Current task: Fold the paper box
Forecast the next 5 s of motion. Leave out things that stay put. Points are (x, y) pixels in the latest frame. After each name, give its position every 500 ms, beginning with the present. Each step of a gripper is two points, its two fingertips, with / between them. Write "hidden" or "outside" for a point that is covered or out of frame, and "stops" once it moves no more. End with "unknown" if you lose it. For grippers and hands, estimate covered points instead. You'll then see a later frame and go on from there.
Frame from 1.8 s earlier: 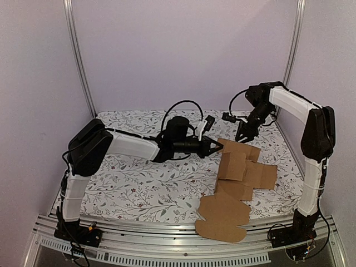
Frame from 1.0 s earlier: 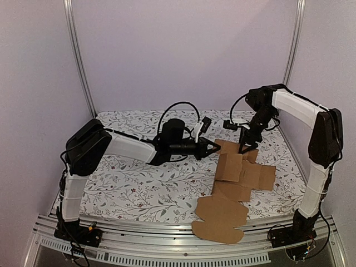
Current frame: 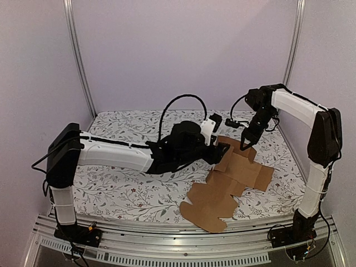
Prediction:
brown cardboard box blank: (227, 182) (226, 182) (225, 179) (220, 168) (216, 164) (214, 163) (213, 165) (211, 164) (208, 164) (204, 164) (207, 159)
robot's left gripper: (216, 139)/(229, 146) (210, 150)/(224, 158) (195, 147)/(202, 149) (191, 146)/(195, 148) (192, 136)/(194, 137) (186, 136)/(192, 139) (183, 145)/(185, 145) (186, 141)/(186, 141) (190, 136)/(190, 137) (188, 129)/(189, 130) (167, 136)/(178, 146)
robot's right gripper: (242, 149)/(242, 149) (244, 150)/(245, 150) (244, 150)/(244, 150) (230, 136)/(230, 136) (224, 139)/(224, 138) (222, 133)/(222, 133) (221, 138)/(221, 137) (220, 136)/(220, 136) (221, 131)/(221, 131) (219, 132)/(219, 132) (224, 128)/(225, 128)

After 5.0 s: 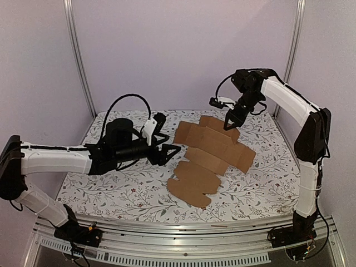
brown cardboard box blank: (207, 159) (205, 159) (204, 159) (203, 160) (206, 163) (208, 165) (209, 167) (211, 168) (213, 169) (213, 179) (210, 171)
robot's left gripper: (168, 138)/(179, 148) (174, 145)/(185, 152) (183, 144)/(190, 148) (187, 148)/(189, 150) (191, 154)/(194, 155) (193, 157)/(193, 157) (192, 160)/(193, 161) (189, 159)/(191, 159) (170, 151)/(179, 155) (163, 156)/(174, 161) (147, 155)/(158, 159)
robot's right gripper: (225, 129)/(225, 129) (226, 130)/(226, 130) (224, 131)/(225, 131) (226, 133)/(226, 133) (228, 135)/(229, 135) (227, 136)/(228, 136) (228, 132)/(228, 132) (227, 139)/(227, 139) (225, 138)/(225, 137) (220, 145)/(220, 145) (214, 139)/(214, 139)

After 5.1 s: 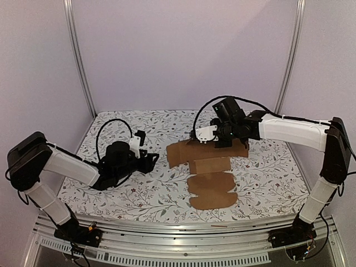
brown cardboard box blank: (210, 170) (199, 166) (205, 174) (208, 169) (207, 165) (212, 166) (216, 168) (216, 169) (216, 169) (215, 168) (218, 166)
robot's left gripper: (147, 152)/(158, 155) (151, 141)/(162, 144) (165, 157)/(172, 160) (176, 159)/(183, 163) (178, 157)/(185, 163) (183, 151)/(189, 157) (189, 160)/(195, 168) (190, 160)/(198, 167) (193, 158)/(200, 162) (199, 151)/(207, 156) (204, 149)/(208, 152)
robot's right gripper: (211, 135)/(211, 135) (198, 134)/(198, 134) (203, 142)/(203, 142) (204, 138)/(203, 138) (205, 138)/(205, 138) (207, 141)/(207, 141) (209, 144)/(209, 144) (210, 145)/(210, 144) (213, 144)/(213, 144) (217, 145)/(217, 144) (219, 142)/(219, 142)

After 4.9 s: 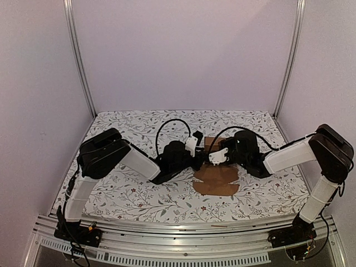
brown cardboard box blank: (217, 166) (218, 165) (219, 166) (219, 169) (218, 170) (222, 166) (224, 162) stops
robot's left gripper: (204, 150)/(209, 153) (206, 148)/(212, 152) (206, 149)/(213, 152) (202, 154)/(210, 158) (203, 154)/(211, 159) (205, 154)/(209, 156) (203, 151)/(209, 155) (205, 160)/(209, 163) (203, 175)/(206, 176) stops
robot's right gripper: (219, 143)/(219, 143) (220, 141)/(220, 140) (221, 142)/(221, 142) (222, 146)/(222, 146) (223, 150)/(223, 148) (224, 152)/(223, 143) (248, 122)/(253, 115) (255, 148)/(263, 148) (250, 152)/(254, 153) (250, 144)/(250, 144) (245, 142)/(247, 142)

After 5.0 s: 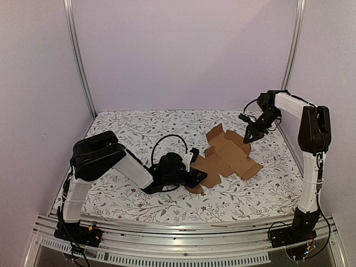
brown cardboard box blank: (222, 160) (223, 159) (223, 158) (218, 161) (209, 167) (204, 172) (206, 171) (209, 172) (211, 173) (212, 176) (211, 177)
robot's left gripper: (204, 174)/(206, 175) (204, 174)/(207, 175) (205, 174)/(207, 174) (191, 178)/(195, 180) (155, 163)/(164, 166) (153, 163)/(163, 165) (170, 161)/(178, 165) (171, 165)/(178, 171) (186, 164)/(192, 172) stops
robot's right gripper: (245, 142)/(247, 142) (245, 150)/(248, 149) (247, 149)/(247, 149) (236, 125)/(236, 124) (209, 130)/(209, 129) (208, 143)/(208, 143) (210, 144)/(210, 144) (212, 151)/(212, 151) (214, 152)/(214, 152) (213, 152)/(213, 152) (210, 152)/(210, 152)

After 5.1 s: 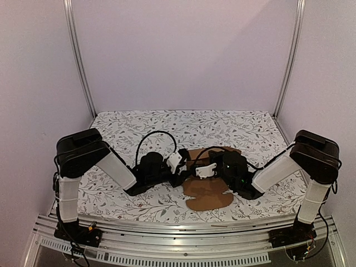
brown cardboard box blank: (210, 177) (211, 177) (209, 174) (205, 168) (207, 166) (207, 166) (207, 167) (207, 166) (205, 165) (203, 165) (199, 167)
robot's left gripper: (186, 164)/(192, 172) (191, 160)/(199, 168) (192, 159)/(196, 162) (193, 154)/(196, 156) (188, 154)/(194, 159) (192, 157)/(199, 162) (195, 175)/(199, 178) (195, 180)/(198, 181) (195, 180)/(198, 181) (195, 181)/(197, 182) (193, 183)/(195, 184)
robot's right gripper: (210, 152)/(210, 152) (213, 152)/(213, 152) (214, 157)/(214, 154) (216, 168)/(217, 152) (231, 134)/(238, 122) (234, 142)/(243, 139) (223, 141)/(229, 142) (220, 140)/(223, 142) (213, 144)/(215, 143) (211, 137)/(213, 135) (203, 140)/(204, 138)

